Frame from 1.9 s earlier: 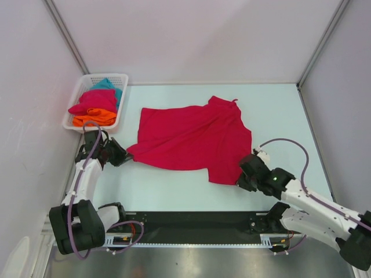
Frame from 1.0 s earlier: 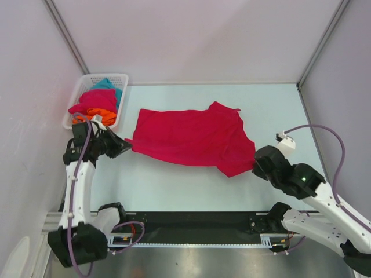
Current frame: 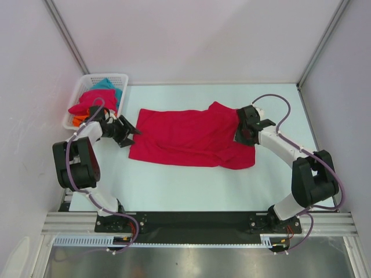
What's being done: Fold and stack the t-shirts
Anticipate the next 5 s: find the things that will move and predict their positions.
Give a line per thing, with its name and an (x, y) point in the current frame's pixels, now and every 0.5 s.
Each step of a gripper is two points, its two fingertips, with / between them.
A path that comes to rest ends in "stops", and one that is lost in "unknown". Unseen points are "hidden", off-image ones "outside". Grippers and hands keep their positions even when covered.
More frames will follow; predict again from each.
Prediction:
robot's left gripper: (135, 142)/(141, 134) (138, 149)/(145, 140) (145, 157)/(152, 149) (144, 160)/(152, 152) (144, 161)/(152, 153) (144, 161)/(152, 154) stops
robot's right gripper: (237, 141)/(244, 143) (235, 147)/(244, 150) (223, 163)/(232, 165) (217, 160)/(226, 161) (215, 159)/(224, 160) (218, 153)/(226, 154) (221, 152)/(227, 153) (219, 154)/(225, 155) (221, 157)/(221, 157) (226, 140)/(226, 140) (224, 132)/(232, 133)

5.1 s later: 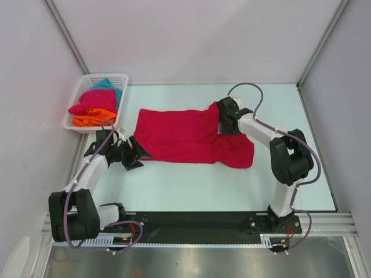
robot's left gripper: (143, 164)/(151, 156) (143, 164)/(151, 156) (143, 164)/(151, 156) (143, 164)/(151, 156) (136, 163)/(145, 156) (125, 161)/(136, 153) (126, 159)/(137, 151) (130, 157)/(139, 149) (138, 151)/(138, 151) (136, 147)/(136, 147) (134, 148)/(134, 148)
robot's right gripper: (224, 132)/(234, 133) (231, 143)/(242, 144) (232, 153)/(242, 154) (234, 141)/(244, 142) (236, 140)/(246, 141) (234, 154)/(246, 155) (233, 156)/(245, 158) (235, 160)/(248, 161) (238, 163)/(251, 165) (245, 168)/(245, 168) (250, 166)/(250, 166)

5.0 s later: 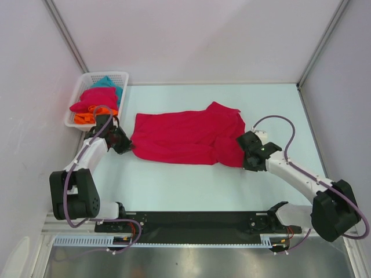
red t-shirt: (192, 137) (191, 140) (190, 144) stops
robot's left gripper: (134, 148)/(134, 148) (127, 150)/(127, 150) (124, 153)/(124, 153) (117, 157)/(127, 148) (120, 127)/(128, 119) (124, 121)/(132, 113) (133, 118)/(143, 113) (128, 118)/(139, 113) (129, 119)/(140, 114) (132, 121)/(141, 117) (135, 123)/(135, 123)
robot's right gripper: (249, 167)/(249, 167) (259, 165)/(259, 165) (260, 166)/(260, 166) (252, 164)/(267, 168) (247, 128)/(262, 133) (234, 103)/(247, 106) (231, 107)/(242, 110) (226, 109)/(236, 112) (225, 109)/(234, 112) (225, 110)/(234, 112) (228, 114)/(228, 114)

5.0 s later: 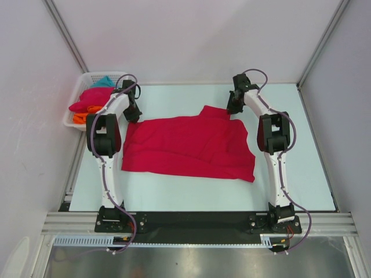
red t-shirt: (190, 146) (191, 145) (192, 140) (194, 146) (197, 153) (198, 155) stops
robot's left gripper: (135, 123)/(135, 123) (132, 125)/(132, 125) (126, 117)/(126, 117) (122, 121)/(122, 121) (122, 135)/(122, 135) (121, 143)/(121, 143) (122, 151)/(122, 151) (121, 151)/(122, 151) (116, 153)/(126, 149) stops
robot's right gripper: (229, 114)/(229, 114) (236, 107)/(236, 107) (237, 97)/(237, 97) (237, 105)/(237, 105) (245, 130)/(245, 130) (247, 138)/(247, 138) (251, 145)/(251, 145) (245, 149)/(257, 151) (233, 148)/(245, 149) (213, 151)/(223, 151) (217, 152)/(217, 152)

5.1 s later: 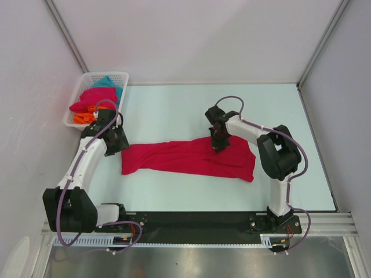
robot's right gripper: (217, 152)/(217, 152) (214, 157)/(214, 157) (214, 169)/(218, 168) (217, 167)/(224, 166) (230, 160)/(239, 159) (232, 162)/(240, 161) (236, 163)/(236, 163) (245, 163)/(245, 163) (248, 173)/(251, 173) (235, 168)/(245, 167) (221, 157)/(230, 155)

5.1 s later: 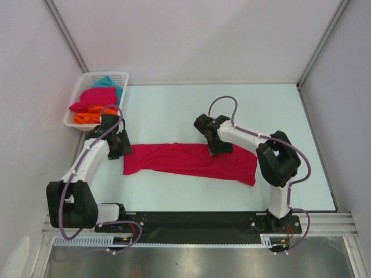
red t-shirt: (194, 162) (194, 162) (195, 167) (195, 171) (196, 171) (197, 170) (199, 168) (201, 155) (203, 144) stops
robot's left gripper: (119, 157)/(129, 154) (119, 158)/(129, 154) (119, 157)/(129, 154) (119, 157)/(129, 154) (119, 156)/(130, 152) (119, 152)/(129, 148) (119, 151)/(129, 147) (121, 148)/(131, 144) (120, 146)/(130, 143) (119, 147)/(129, 143) (118, 150)/(129, 146)
robot's right gripper: (220, 155)/(229, 153) (218, 159)/(227, 157) (215, 175)/(223, 172) (214, 181)/(222, 178) (212, 161)/(221, 160) (229, 169)/(239, 168) (228, 164)/(238, 163) (227, 132)/(237, 133) (231, 119)/(240, 121) (218, 117)/(229, 117) (219, 136)/(229, 135)

